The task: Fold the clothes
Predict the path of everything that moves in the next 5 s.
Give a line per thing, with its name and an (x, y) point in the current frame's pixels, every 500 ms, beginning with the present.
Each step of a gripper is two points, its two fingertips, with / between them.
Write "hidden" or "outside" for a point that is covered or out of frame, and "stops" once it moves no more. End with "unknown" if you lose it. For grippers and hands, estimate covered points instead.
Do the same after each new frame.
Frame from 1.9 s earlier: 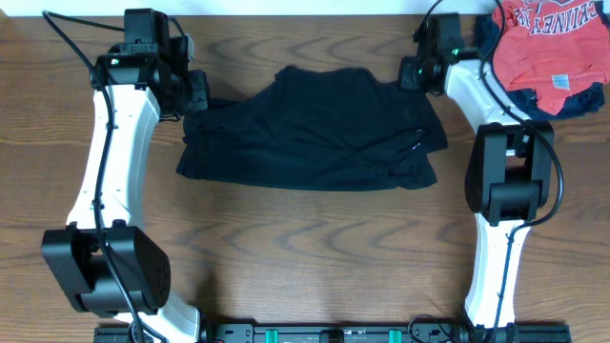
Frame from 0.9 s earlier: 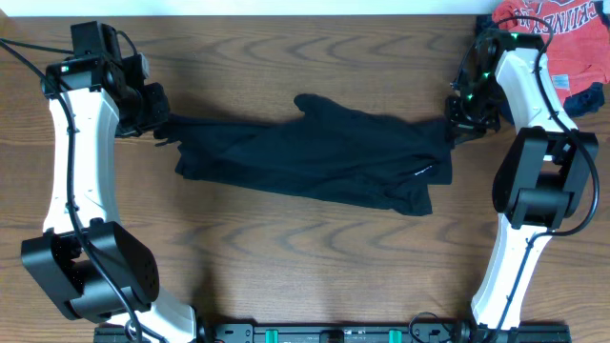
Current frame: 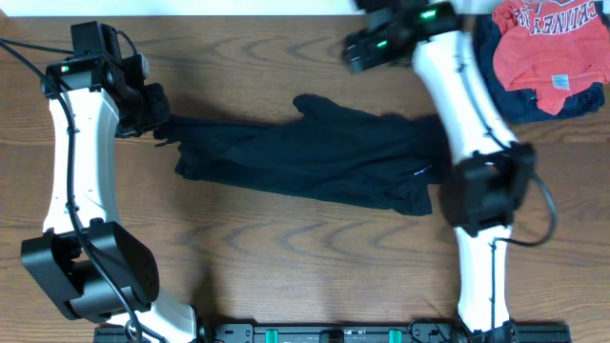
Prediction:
dark navy shirt: (319, 156) (319, 156) (319, 156) (313, 146) (299, 95) (305, 98) (301, 93) (305, 110) (309, 126) (334, 191) (315, 156)
robot's left gripper: (157, 123)/(158, 122) (157, 122)/(158, 122) (157, 122)/(158, 122) (153, 107)/(154, 106) (133, 38)/(135, 37) (148, 58)/(149, 58) (134, 39)/(135, 39) (68, 2)/(70, 2) (43, 77)/(45, 76) (67, 114)/(69, 114) (109, 102)/(110, 102)
robot's right gripper: (339, 61)/(368, 50) (304, 102)/(326, 91) (305, 110)/(319, 101) (324, 59)/(324, 59) (354, 16)/(354, 16) (356, 17)/(356, 17) (370, 14)/(370, 14) outside (584, 51)/(584, 51) outside (497, 67)/(497, 67)

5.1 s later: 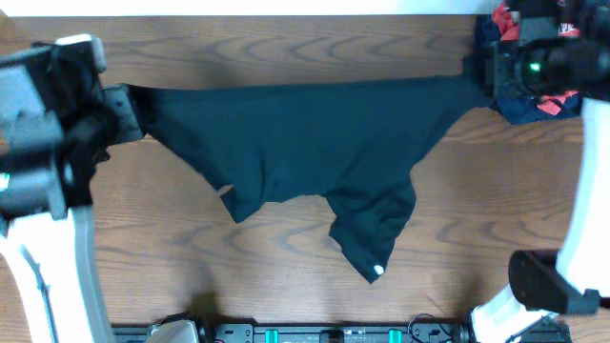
dark navy shirt: (311, 149) (308, 162) (305, 175) (303, 183) (303, 183) (303, 183) (305, 181) (305, 181) (300, 179) (297, 159) (301, 158)
robot's left gripper: (120, 103)/(121, 103) (144, 130)/(145, 130) (141, 127)/(142, 127) (140, 127)/(141, 127) (140, 127)/(141, 127) (140, 127)/(141, 127) (140, 127)/(141, 127) (140, 127)/(141, 127) (138, 120)/(139, 120) (112, 80)/(113, 79) (53, 113)/(55, 113)
robot's right gripper: (484, 72)/(484, 72) (405, 134)/(405, 134) (362, 189)/(362, 189) (345, 188)/(363, 182) (351, 181)/(375, 173) (328, 200)/(351, 194) (331, 202)/(354, 195) (347, 198)/(356, 196) (362, 189)/(362, 189) (473, 68)/(473, 68) outside

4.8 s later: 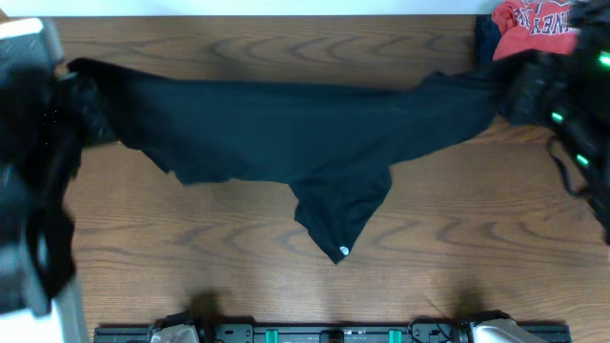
dark navy shirt: (303, 133) (298, 195) (308, 168) (308, 126) (299, 111) (292, 104) (289, 98) (289, 99) (295, 110) (301, 121) (305, 128)
robot's left gripper: (74, 82)/(76, 82) (24, 160)/(26, 160) (59, 92)/(61, 92) (114, 55)/(116, 54) (141, 38)/(141, 38) (150, 28)/(151, 28) outside (147, 18)/(148, 18) (160, 66)/(161, 66) (160, 92)/(175, 89) (147, 96)/(174, 92)
robot's right gripper: (542, 57)/(542, 57) outside outside (521, 37)/(521, 37) (448, 29)/(448, 29) (432, 18)/(432, 18) outside (423, 3)/(423, 3) (424, 48)/(424, 48) (420, 71)/(432, 71) (425, 57)/(441, 58)

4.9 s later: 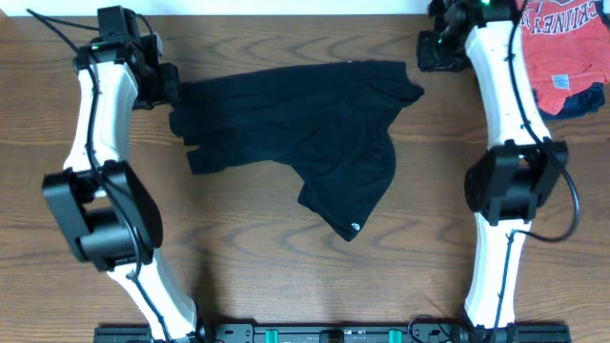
dark navy shirt: (305, 128) (305, 128) (305, 128) (305, 128) (304, 128) (303, 131) (303, 132) (303, 132) (303, 131) (303, 130) (311, 139)
robot's left gripper: (152, 98)/(177, 93) (139, 123)/(172, 115) (168, 153)/(198, 146) (192, 167)/(215, 164) (205, 172)/(206, 172) (186, 176)/(187, 175) (177, 166)/(178, 166) (177, 164)/(177, 164) (176, 164)/(177, 164) (177, 168)/(178, 167) (176, 189)/(177, 189)
robot's right gripper: (422, 63)/(437, 63) (427, 84)/(439, 84) (403, 95)/(412, 94) (398, 97)/(405, 96) (398, 97)/(406, 96) (395, 128)/(402, 127) (346, 185)/(360, 180) (345, 230)/(363, 220) (340, 241)/(360, 232) (366, 230)/(366, 230) (424, 180)/(424, 180)

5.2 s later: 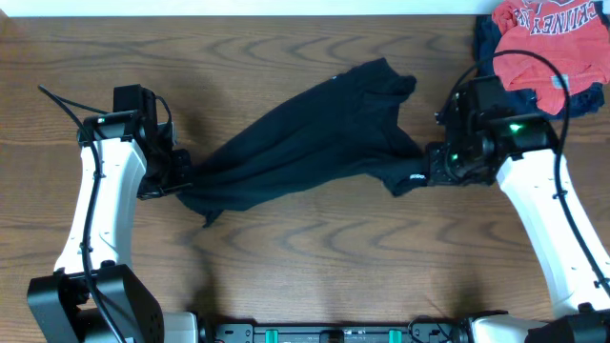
dark navy shirt: (315, 143) (313, 143) (313, 143) (313, 143) (313, 143) (313, 143) (313, 143) (313, 142) (314, 141) (327, 144) (341, 150)
robot's left gripper: (175, 190)/(176, 189) (163, 170)/(178, 167) (176, 188)/(210, 180) (212, 214)/(241, 214) (212, 209)/(236, 209) (219, 212)/(226, 212) (219, 223)/(226, 223) (220, 221)/(227, 221) (222, 225)/(223, 225) (208, 208)/(209, 208) (200, 221)/(201, 221)
robot's right gripper: (433, 172)/(433, 172) (431, 152)/(431, 152) (422, 151)/(422, 151) (422, 151)/(422, 151) (421, 151)/(422, 151) (421, 151)/(422, 151) (421, 150)/(422, 150) (421, 150)/(422, 150) (422, 151)/(422, 151) (440, 142)/(440, 142) (460, 141)/(460, 141)

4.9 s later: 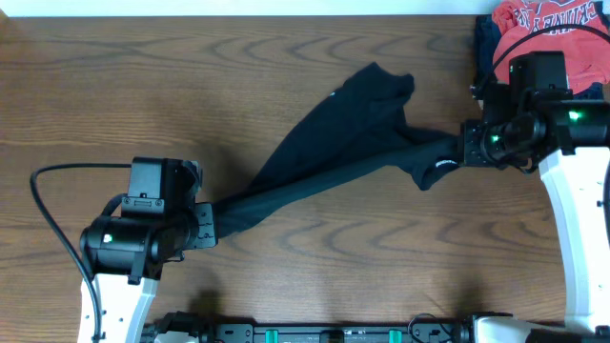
dark navy shirt: (343, 149) (331, 157) (322, 164) (322, 164) (322, 164) (322, 164) (322, 164) (322, 164) (322, 164) (315, 168) (298, 167)
robot's left gripper: (200, 223)/(201, 223) (208, 212)/(209, 212) (211, 218)/(212, 218) (212, 220)/(213, 220) (183, 237)/(225, 227) (184, 228)/(229, 211) (200, 247)/(241, 230) (204, 239)/(244, 225) (212, 229)/(237, 219) (218, 233)/(219, 233) (173, 198)/(174, 198)
robot's right gripper: (460, 148)/(460, 148) (426, 107)/(426, 107) (393, 95)/(393, 95) (384, 76)/(384, 76) (361, 90)/(399, 75) (368, 93)/(410, 80) (370, 99)/(411, 86) (370, 99)/(411, 86) (370, 100)/(411, 87) (370, 71)/(407, 60) (376, 63)/(382, 61)

